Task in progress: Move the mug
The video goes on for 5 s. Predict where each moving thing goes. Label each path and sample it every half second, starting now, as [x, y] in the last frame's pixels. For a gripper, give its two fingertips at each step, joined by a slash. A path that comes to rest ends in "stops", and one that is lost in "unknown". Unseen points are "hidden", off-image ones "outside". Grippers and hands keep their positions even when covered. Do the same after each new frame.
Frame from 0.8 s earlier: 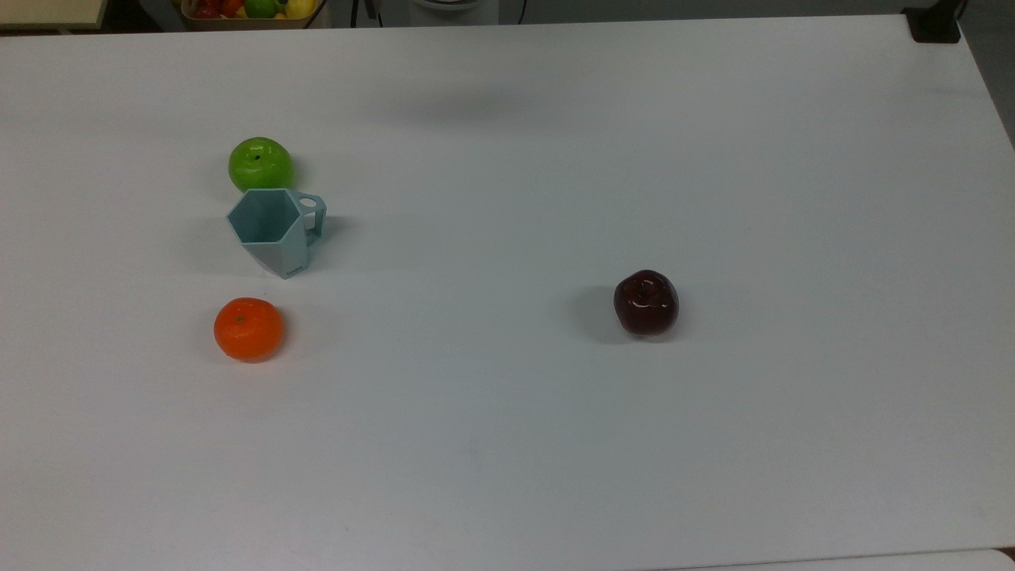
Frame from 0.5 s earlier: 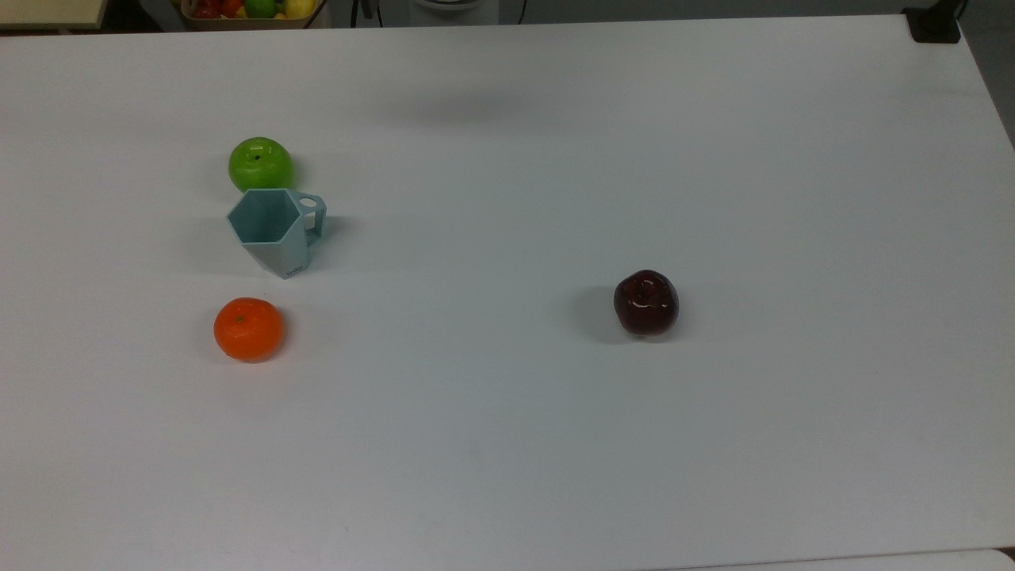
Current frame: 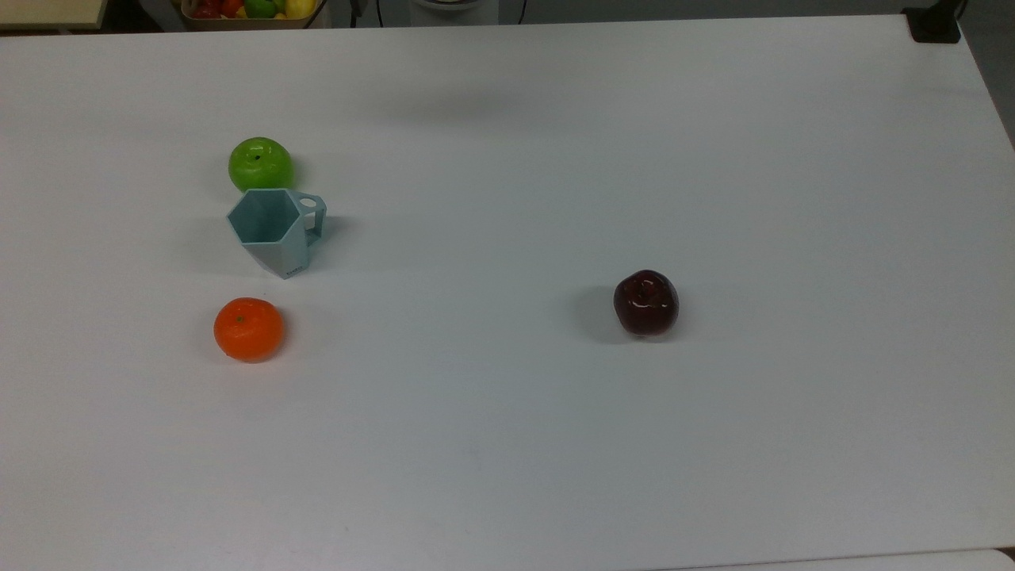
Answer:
gripper: outside/[355, 13] outside/[342, 9] outside/[336, 20] [258, 47]/[326, 79] [282, 129]/[339, 164] [305, 156]/[345, 200] [324, 191]/[356, 238] [319, 202]/[345, 241] [317, 213]/[331, 234] [318, 217]/[327, 230] [314, 215]/[323, 228]

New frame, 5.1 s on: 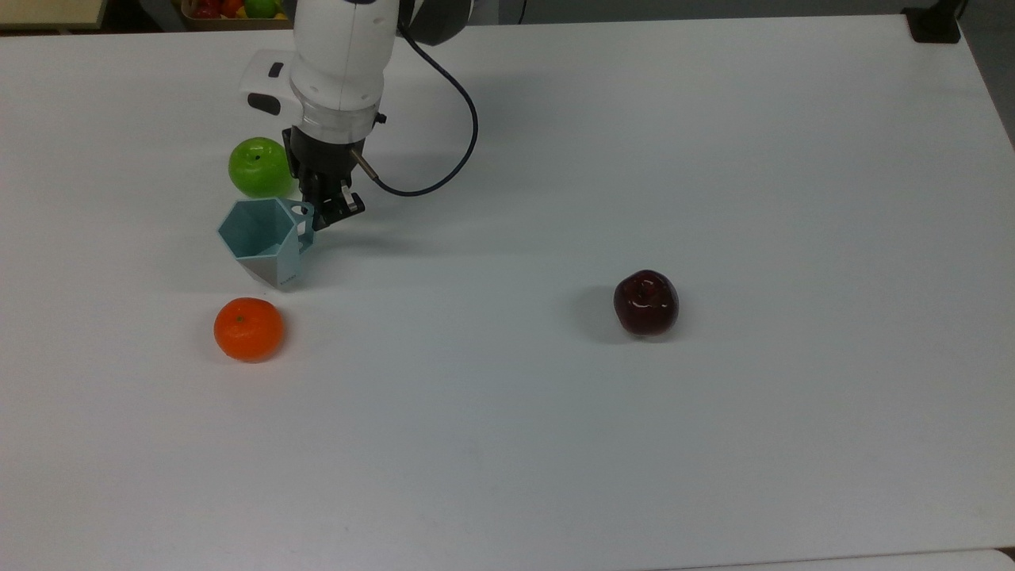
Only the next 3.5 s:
light blue hexagonal mug: [265, 239] [294, 238] [387, 208] [431, 198] [447, 201] [455, 205] stops
gripper: [312, 214]/[322, 227] [319, 203]/[332, 214] [403, 169]/[420, 175] [442, 158]/[459, 161] [454, 164]/[471, 167] [453, 166]/[475, 169] [437, 156]/[489, 163] [391, 87]/[464, 96]

